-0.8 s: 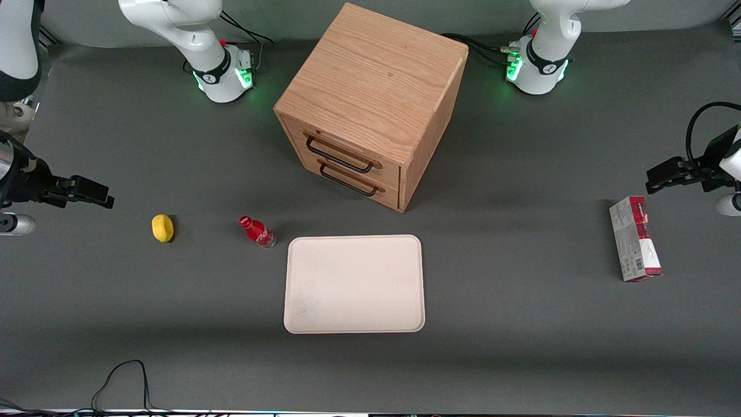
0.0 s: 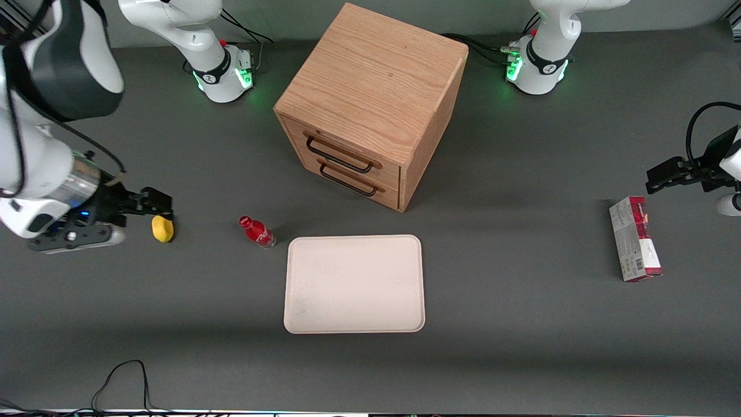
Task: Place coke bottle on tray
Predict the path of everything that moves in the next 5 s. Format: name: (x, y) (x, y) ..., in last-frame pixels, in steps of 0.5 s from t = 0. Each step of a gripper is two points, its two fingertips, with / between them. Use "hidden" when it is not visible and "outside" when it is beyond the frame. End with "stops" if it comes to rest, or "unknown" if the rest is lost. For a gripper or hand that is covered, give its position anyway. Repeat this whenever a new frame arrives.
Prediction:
red coke bottle: (257, 232) (257, 232) (257, 232) (257, 232) (257, 232) (249, 241) (218, 257) (228, 273) (256, 290) (285, 306) (294, 313)
left gripper: (173, 214)/(171, 202) (221, 222)/(222, 211) (249, 227)/(251, 217) (250, 227)/(252, 217) (250, 227)/(253, 217) (239, 233)/(242, 223) (202, 247)/(204, 235) (214, 264)/(215, 252) (247, 282)/(249, 271) (280, 301)/(282, 290) (293, 308)/(294, 298)

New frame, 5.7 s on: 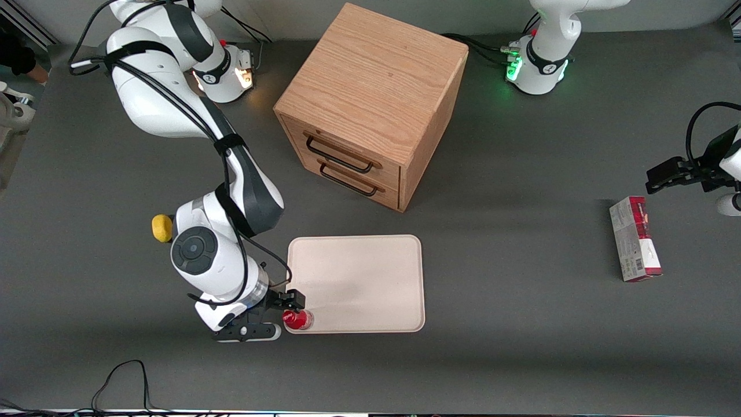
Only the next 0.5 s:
left gripper: (299, 313)/(300, 302) (236, 285)/(239, 276)

